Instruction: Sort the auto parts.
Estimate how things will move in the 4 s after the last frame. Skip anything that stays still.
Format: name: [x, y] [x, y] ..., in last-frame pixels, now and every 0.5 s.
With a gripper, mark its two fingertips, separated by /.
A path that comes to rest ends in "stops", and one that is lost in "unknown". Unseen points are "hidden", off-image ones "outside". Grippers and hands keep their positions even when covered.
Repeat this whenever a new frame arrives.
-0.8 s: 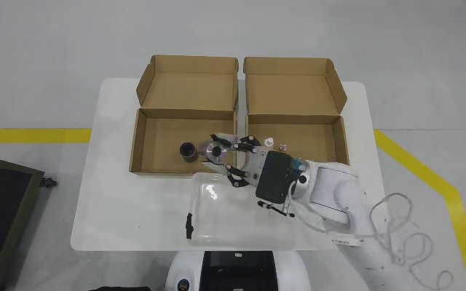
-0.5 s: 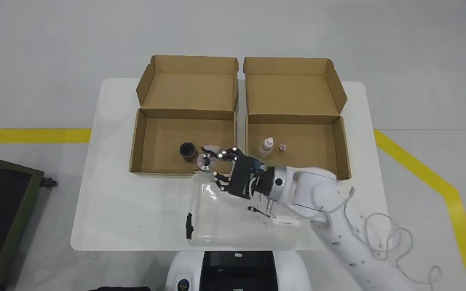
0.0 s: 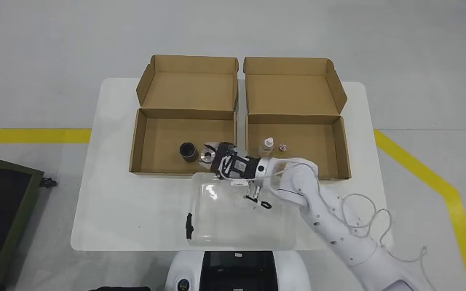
robot's right gripper: [200, 162]/[205, 148] [200, 153]/[205, 141] [204, 151]/[209, 140] [200, 155]/[211, 132] [195, 160]/[212, 118] [231, 164]/[262, 117] [280, 176]/[320, 137] [317, 192]/[363, 162] [319, 193]/[365, 163]

